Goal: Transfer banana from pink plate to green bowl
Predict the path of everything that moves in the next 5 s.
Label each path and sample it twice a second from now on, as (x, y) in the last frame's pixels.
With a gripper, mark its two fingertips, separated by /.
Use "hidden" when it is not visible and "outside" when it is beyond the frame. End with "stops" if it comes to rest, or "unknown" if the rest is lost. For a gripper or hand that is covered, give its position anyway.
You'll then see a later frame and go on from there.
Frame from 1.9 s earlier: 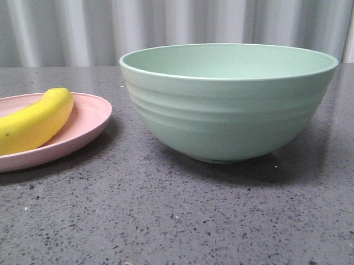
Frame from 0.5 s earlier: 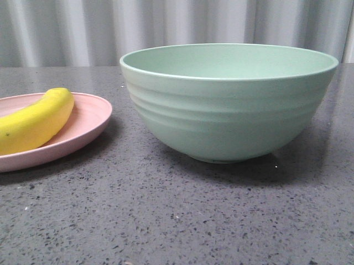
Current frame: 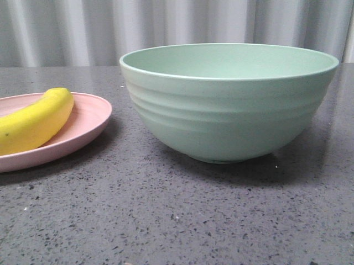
yellow banana: (27, 125) (27, 125) (27, 125) (27, 125) (27, 125) (27, 125) (27, 125) (27, 125) (27, 125) (29, 122) (27, 37)
left gripper: outside outside outside outside outside outside (9, 81)/(0, 71) (38, 118)/(14, 106) (45, 134)/(17, 117) (41, 129)/(17, 115) outside

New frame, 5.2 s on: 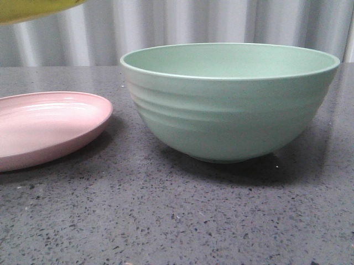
yellow banana: (27, 3) (67, 3) (137, 27) (145, 34) (156, 28) (185, 11) (236, 45) (266, 62) (277, 68) stops
left gripper: outside outside (191, 12)/(160, 7) (200, 20)/(169, 12) (200, 20)/(169, 13) outside outside outside outside outside outside
right gripper: outside outside outside (228, 31)/(336, 26) (225, 30)/(334, 26) outside outside (262, 5)/(294, 9) (281, 10)/(313, 0) outside outside

